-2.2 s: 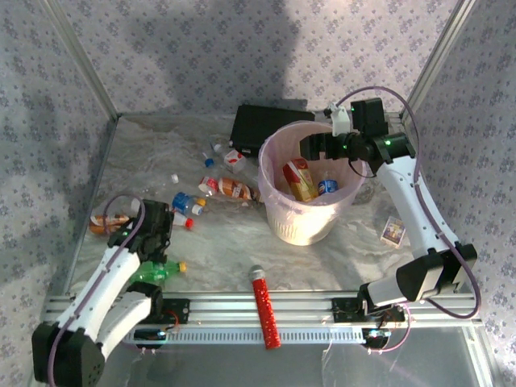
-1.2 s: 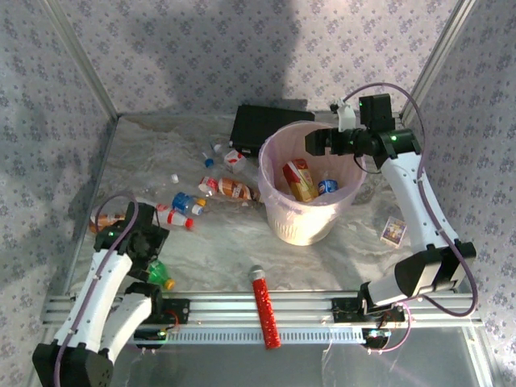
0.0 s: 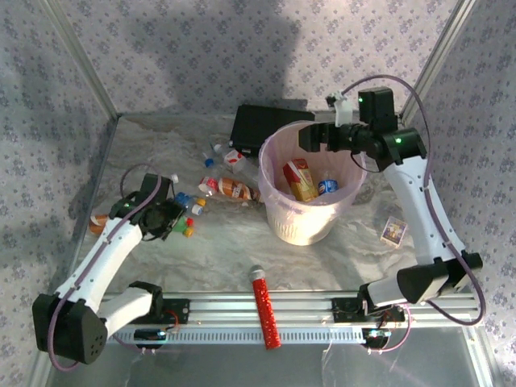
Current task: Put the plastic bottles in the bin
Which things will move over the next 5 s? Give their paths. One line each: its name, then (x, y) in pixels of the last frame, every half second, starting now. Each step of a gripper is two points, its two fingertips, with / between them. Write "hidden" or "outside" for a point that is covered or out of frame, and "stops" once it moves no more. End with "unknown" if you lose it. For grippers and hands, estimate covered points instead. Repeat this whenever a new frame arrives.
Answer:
green bottle with yellow cap: (164, 216) (213, 166) (247, 149) (276, 141) (305, 133) (310, 167) (314, 179) (320, 186) (325, 190) stops
brown coffee bottle: (114, 223) (114, 223) hidden hidden hidden (115, 223) (115, 223) (115, 222) (114, 214) (140, 186) (201, 164)
robot's left gripper: (169, 228)/(179, 213) (215, 163)/(226, 158) (239, 166)/(248, 168) (234, 164)/(248, 167) (166, 197)/(183, 178) (127, 234)/(136, 206) (113, 243)/(117, 214) (113, 237)/(117, 211) (116, 227)/(120, 212) (127, 186)/(136, 173) (206, 166)/(213, 163)
robot's right gripper: (299, 137)/(320, 134) (250, 150)/(268, 145) (228, 147)/(244, 144) (230, 139)/(240, 137) (299, 112)/(313, 110) (304, 164)/(317, 163) (299, 162)/(322, 161) (304, 162)/(327, 161) (306, 162)/(329, 161) (288, 149)/(309, 145) (229, 142)/(247, 136)

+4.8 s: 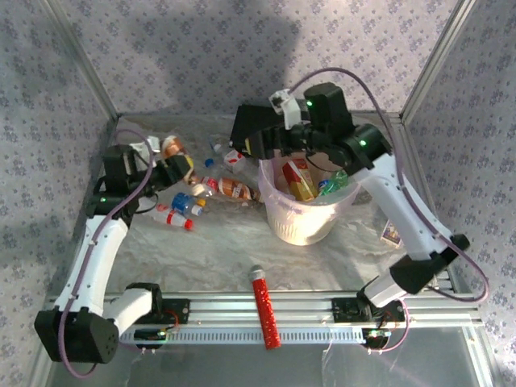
brown coffee bottle: (181, 164) (221, 163) (232, 155) (273, 129) (324, 143) (305, 179) (302, 183) (314, 193) stops
white bottle with red cap: (160, 213) (160, 213) (160, 213) (160, 213) (160, 213) (160, 213) (160, 214) (156, 218) (144, 210) (188, 156) (226, 151)
robot's left gripper: (180, 169)/(189, 162) (225, 166)/(232, 166) (228, 164)/(236, 165) (202, 166)/(222, 166) (162, 211)/(180, 189) (159, 228)/(173, 204) (161, 235)/(171, 215) (167, 232)/(174, 218) (158, 225)/(163, 215) (196, 178)/(202, 173) (231, 172)/(236, 172)
robot's right gripper: (248, 143)/(267, 136) (219, 143)/(234, 140) (221, 141)/(230, 140) (279, 98)/(289, 98) (322, 125)/(334, 125) (302, 169)/(313, 168) (294, 170)/(315, 168) (309, 156)/(331, 155) (306, 156)/(328, 155) (264, 141)/(284, 136) (231, 137)/(247, 135)

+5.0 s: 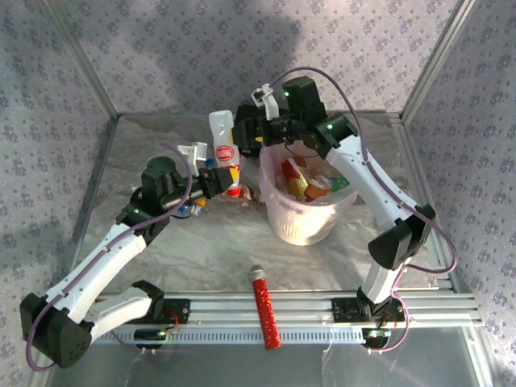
brown coffee bottle: (314, 193) (314, 193) (314, 193) (315, 193) (310, 193) (302, 194) (295, 194) stops
white bottle with red cap: (226, 151) (234, 153) (283, 144) (326, 139) (307, 165) (295, 172) (285, 178) stops
clear bottle with blue label: (174, 202) (174, 202) (174, 202) (174, 202) (174, 202) (174, 202) (174, 202) (174, 201) (171, 197) (168, 193) (201, 167)
robot's left gripper: (232, 172)/(236, 172) (239, 175)/(244, 175) (221, 176)/(240, 174) (190, 200)/(211, 189) (180, 207)/(200, 194) (175, 209)/(196, 195) (164, 216)/(186, 198) (170, 225)/(187, 203) (175, 217)/(188, 199) (173, 210)/(183, 197) (199, 179)/(211, 173)
robot's right gripper: (230, 137)/(246, 135) (225, 128)/(234, 128) (263, 94)/(273, 93) (326, 111)/(338, 111) (291, 154)/(301, 152) (278, 169)/(289, 168) (276, 167)/(297, 165) (319, 153)/(343, 153) (325, 161)/(347, 163) (319, 158)/(341, 160) (261, 134)/(281, 129)

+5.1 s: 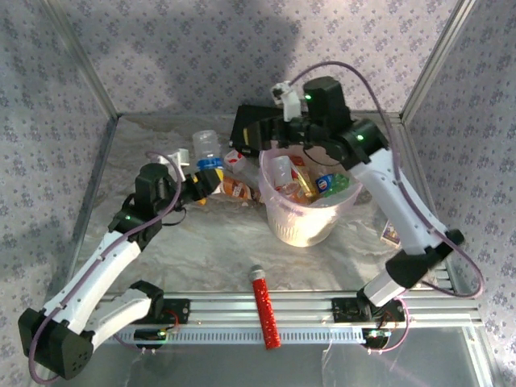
clear bottle with blue label: (210, 160) (231, 154) (251, 144) (315, 144) (316, 179) stops
unlabelled clear bottle with white cap: hidden (154, 185) (153, 184) (152, 181) (151, 181) (151, 178) (150, 175) (151, 174) (160, 164) (180, 152) (219, 156)
robot's left gripper: (208, 178)/(219, 174) (230, 171)/(240, 171) (216, 172)/(237, 169) (166, 202)/(182, 180) (149, 212)/(162, 188) (154, 196)/(160, 172) (158, 187)/(159, 171) (158, 186)/(160, 173) (163, 172)/(168, 160) (186, 159)/(195, 152) (223, 167)/(230, 168)
robot's right gripper: (247, 134)/(267, 129) (220, 139)/(236, 136) (233, 122)/(247, 120) (312, 126)/(330, 124) (304, 165)/(322, 164) (306, 163)/(328, 161) (308, 168)/(331, 165) (315, 168)/(338, 166) (314, 161)/(336, 159) (268, 137)/(289, 131) (218, 130)/(238, 124)

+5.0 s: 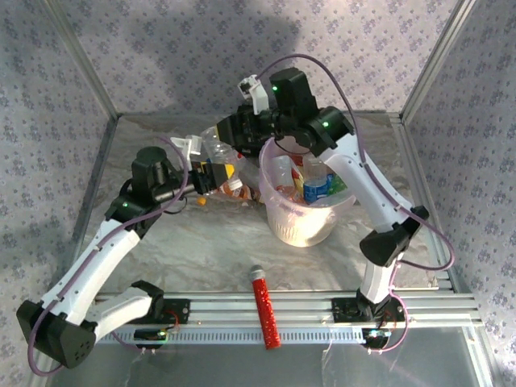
clear bottle with blue label: (315, 181) (315, 181) (315, 181) (315, 181) (309, 183) (303, 184) (304, 186) (307, 188) stops
unlabelled clear bottle with white cap: (219, 156) (223, 156) (239, 136) (327, 127) (330, 162) (324, 171) (326, 173) (334, 175) stops
red-label bottle with yellow cap: (211, 181) (211, 181) (211, 181) (211, 181) (211, 181) (211, 181) (211, 180) (211, 179) (213, 162) (219, 146) (234, 141)
robot's left gripper: (223, 167)/(231, 168) (226, 165)/(233, 167) (215, 161)/(234, 165) (197, 174)/(220, 168) (193, 180)/(218, 176) (192, 186)/(217, 184) (195, 190)/(217, 188) (200, 192)/(215, 190) (198, 173)/(212, 171) (215, 162)/(226, 162) (224, 161)/(234, 162)
robot's right gripper: (217, 130)/(238, 124) (208, 141)/(222, 139) (231, 117)/(242, 116) (319, 106)/(334, 106) (321, 154)/(336, 155) (308, 166)/(328, 165) (311, 148)/(338, 145) (311, 150)/(338, 148) (282, 137)/(306, 133) (229, 131)/(251, 127) (223, 133)/(237, 130)

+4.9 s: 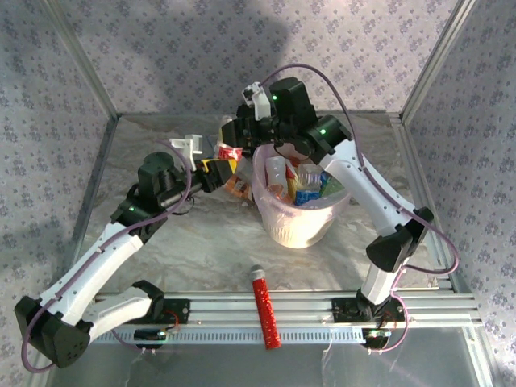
red-label bottle with yellow cap: (230, 146) (252, 122) (300, 130) (296, 159) (296, 164) stops
brown coffee bottle: (242, 189) (242, 189) (242, 189) (242, 189) (242, 189) (241, 191) (231, 183) (227, 166) (249, 148) (259, 145) (264, 141)
robot's left gripper: (224, 162)/(233, 162) (209, 164)/(231, 163) (199, 200)/(220, 185) (205, 204)/(223, 185) (215, 200)/(231, 181) (226, 194)/(239, 178) (220, 186)/(230, 175) (210, 156)/(221, 147) (240, 139)/(250, 132) (247, 135)/(257, 127) (240, 133)/(257, 118)
robot's right gripper: (222, 134)/(238, 131) (246, 109)/(261, 107) (293, 120)/(309, 121) (288, 145)/(304, 148) (294, 137)/(317, 141) (306, 143)/(328, 145) (305, 147)/(326, 148) (306, 144)/(326, 143) (271, 145)/(288, 138) (252, 150)/(265, 145) (268, 143)/(277, 140)

